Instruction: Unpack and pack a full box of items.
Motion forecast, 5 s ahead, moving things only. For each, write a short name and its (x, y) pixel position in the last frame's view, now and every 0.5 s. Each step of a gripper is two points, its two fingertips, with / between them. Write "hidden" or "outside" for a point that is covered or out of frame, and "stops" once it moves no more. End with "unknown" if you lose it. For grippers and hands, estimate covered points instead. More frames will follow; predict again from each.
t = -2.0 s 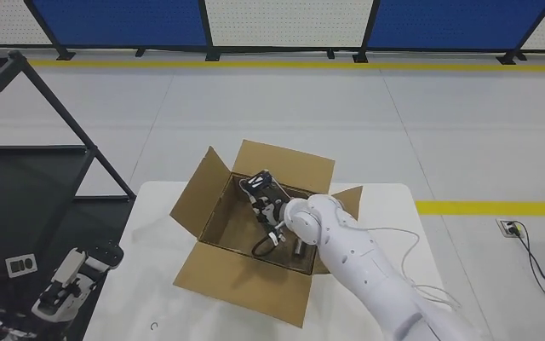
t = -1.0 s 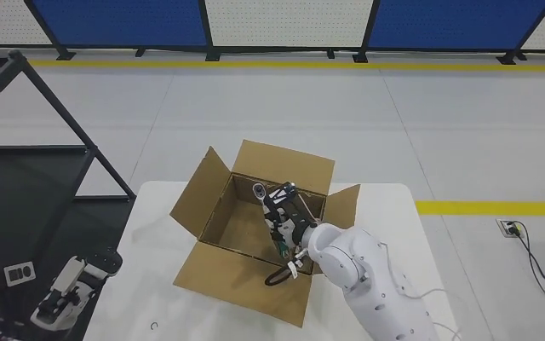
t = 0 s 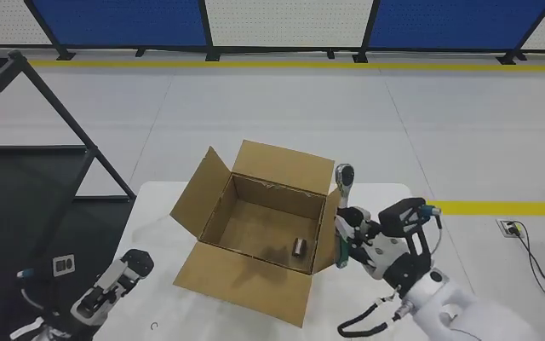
green-handled ratchet wrench: (343, 216) (363, 243) (376, 262) (377, 268) stops
robot's left gripper: (146, 254)/(120, 262) (160, 251)/(138, 259) (158, 247)/(135, 255) (159, 246)/(137, 253) (158, 246)/(135, 254) (111, 230)/(79, 238) (97, 237)/(91, 239) (140, 235)/(147, 240) (141, 221)/(167, 230) (170, 211)/(186, 215) (181, 213)/(186, 215)
robot's right gripper: (338, 215)/(339, 214) (380, 247)/(382, 247) (373, 262)/(374, 262) (376, 265)/(377, 265) (368, 265)/(386, 268) (371, 231)/(393, 232) (325, 198)/(351, 190) (278, 208)/(331, 181) (272, 210)/(325, 179) stops

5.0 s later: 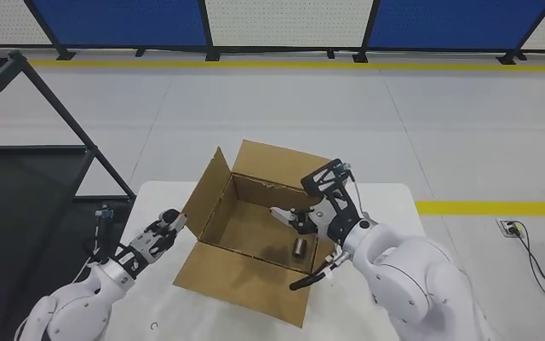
cardboard box: (262, 228) (262, 228) (262, 228) (263, 231) (265, 235) (265, 237) stops
robot's left gripper: (181, 213)/(186, 215) (173, 212)/(182, 214) (181, 209)/(182, 209) (178, 218)/(178, 218) (177, 231)/(177, 231) (175, 241)/(176, 241) (173, 247)/(173, 247) stops
robot's right gripper: (270, 212)/(321, 180) (267, 210)/(318, 178) (270, 213)/(321, 181) (257, 229)/(306, 191) (248, 244)/(294, 209) (248, 246)/(295, 218) (256, 250)/(304, 232) (259, 254)/(305, 239) (266, 256)/(311, 246) (268, 255)/(312, 247) (275, 258)/(305, 253)

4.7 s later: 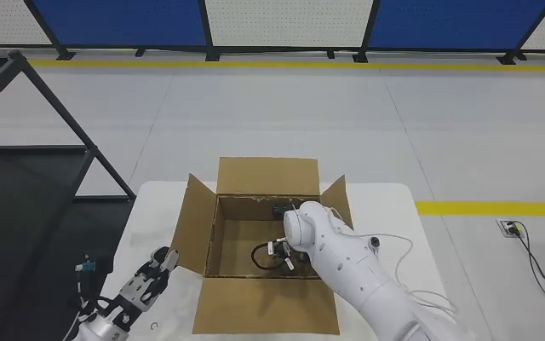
metal socket: (302, 254) (300, 253) (289, 245) (290, 238) (330, 240) (378, 242) (387, 243) (399, 242) (404, 252) (396, 251) (400, 253)
robot's left gripper: (176, 249)/(176, 250) (176, 249)/(176, 249) (177, 249)/(177, 249) (169, 243)/(169, 243) (166, 242)/(167, 242) (168, 240)/(168, 241) (155, 240)/(182, 244) (150, 242)/(183, 248) stops
robot's right gripper: (269, 256)/(313, 249) (280, 258)/(299, 255) (275, 244)/(283, 242) (280, 247)/(288, 243) (320, 244)/(326, 237) (374, 244)/(377, 240) (375, 245)/(378, 241) (390, 242)/(394, 238) (395, 251)/(402, 249) (388, 249)/(396, 247) (397, 250)/(405, 249)

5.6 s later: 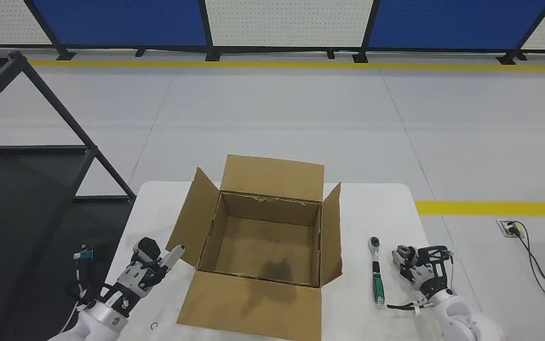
robot's right gripper: (396, 251)/(404, 250) (393, 253)/(408, 251) (391, 254)/(408, 251) (393, 254)/(417, 249) (406, 250)/(445, 243) (406, 250)/(445, 243) (406, 250)/(445, 243) (406, 250)/(445, 243) (406, 250)/(445, 243) (406, 251)/(445, 243) (379, 305)/(401, 260)

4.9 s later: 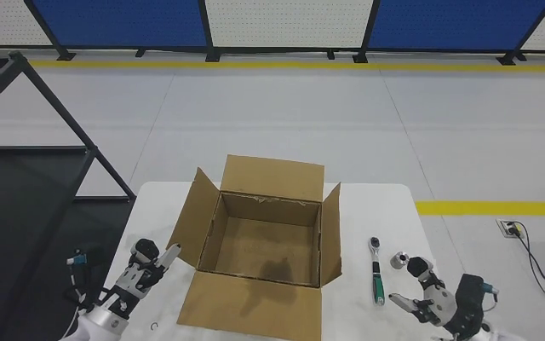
robot's left gripper: (148, 242)/(179, 247) (150, 244)/(180, 248) (149, 247)/(179, 250) (147, 251)/(176, 253) (146, 254)/(175, 256) (145, 257)/(173, 259) (154, 255)/(183, 259) (161, 258)/(190, 270) (159, 250)/(193, 259) stops
robot's right gripper: (390, 298)/(413, 257) (351, 291)/(379, 250) (335, 294)/(362, 249) (327, 286)/(357, 244) (332, 269)/(364, 234) (377, 258)/(415, 231) (398, 258)/(435, 236) (395, 254)/(431, 236) (387, 263)/(420, 243) (385, 263)/(420, 246) (391, 256)/(408, 248)

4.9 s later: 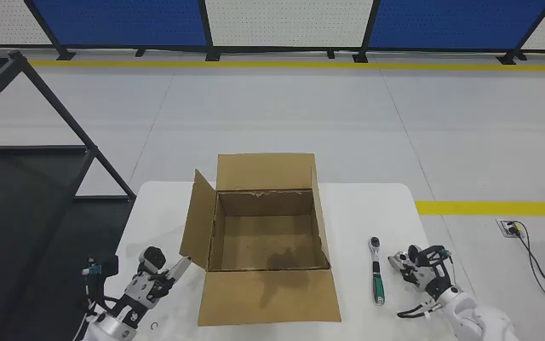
metal socket: (399, 260) (393, 247) (370, 239) (354, 237) (295, 225) hidden hidden hidden hidden hidden hidden
robot's left gripper: (155, 250)/(189, 260) (155, 249)/(189, 258) (137, 249)/(165, 257) (130, 251)/(157, 257) (120, 251)/(147, 254) (99, 261)/(124, 260) (103, 260)/(128, 259) (107, 261)/(132, 262) (111, 261)/(138, 261) stops
robot's right gripper: (388, 259)/(413, 248) (393, 242)/(399, 238) (351, 234)/(359, 225) (346, 236)/(355, 225) (282, 225)/(290, 213) (219, 200)/(225, 190) (224, 200)/(230, 192) (230, 217)/(235, 210) (226, 221)/(232, 214) (229, 230)/(234, 224) (234, 236)/(239, 229)

